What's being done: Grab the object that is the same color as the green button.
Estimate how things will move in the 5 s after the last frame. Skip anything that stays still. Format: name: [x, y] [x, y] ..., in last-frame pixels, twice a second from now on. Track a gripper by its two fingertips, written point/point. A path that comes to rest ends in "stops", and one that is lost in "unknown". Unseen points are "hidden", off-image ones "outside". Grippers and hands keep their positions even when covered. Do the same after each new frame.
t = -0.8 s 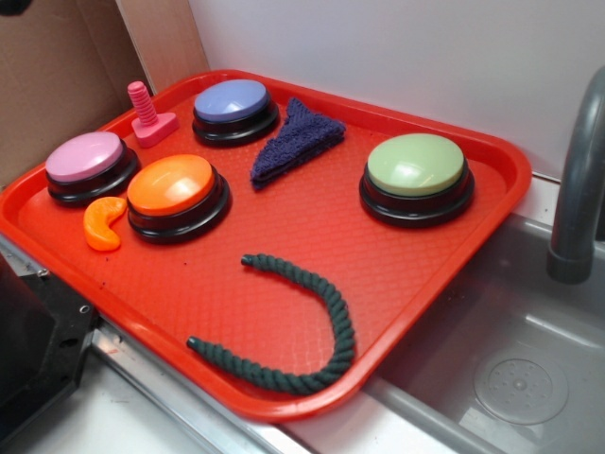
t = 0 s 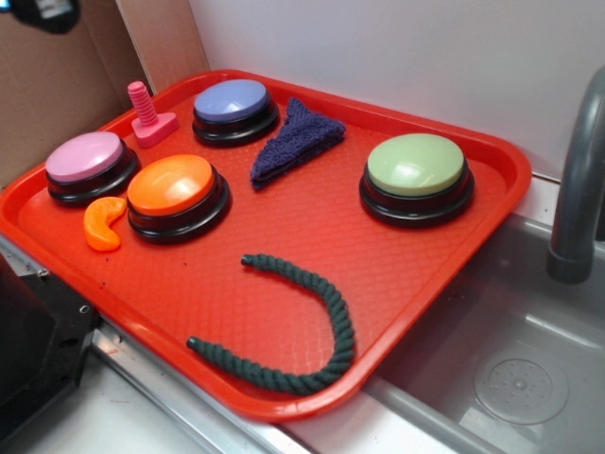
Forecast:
dark green rope: [291, 331] [291, 331] [291, 331] [291, 331] [291, 331] [291, 331] [291, 331] [288, 323] [283, 310] [277, 297] [274, 289]
black robot gripper: outside outside outside outside [314, 76]/[267, 98] [303, 151]/[268, 174] [293, 227]/[270, 249] [278, 247]/[261, 268] [262, 229]/[246, 249] [245, 212]/[231, 231] [235, 201]/[222, 219]

